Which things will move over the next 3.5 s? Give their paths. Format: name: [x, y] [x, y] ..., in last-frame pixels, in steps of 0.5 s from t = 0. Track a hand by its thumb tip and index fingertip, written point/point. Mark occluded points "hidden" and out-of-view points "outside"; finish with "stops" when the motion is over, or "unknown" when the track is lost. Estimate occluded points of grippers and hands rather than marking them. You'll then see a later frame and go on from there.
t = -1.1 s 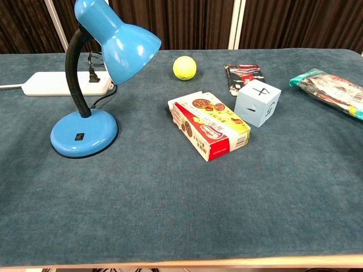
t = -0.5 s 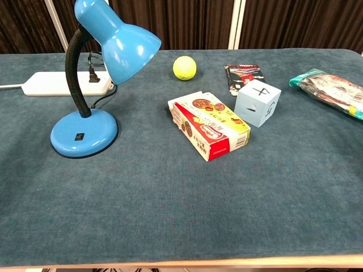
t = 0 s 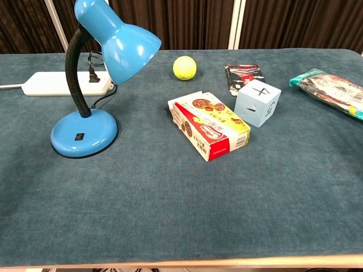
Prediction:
robot hand: outside [24, 144]/[55, 120] [34, 150]/[63, 126] [49, 156]/[75, 134] [52, 154]/[78, 134] [52, 159]/[78, 138] [49, 163]/[75, 140] [10, 105]/[17, 81]

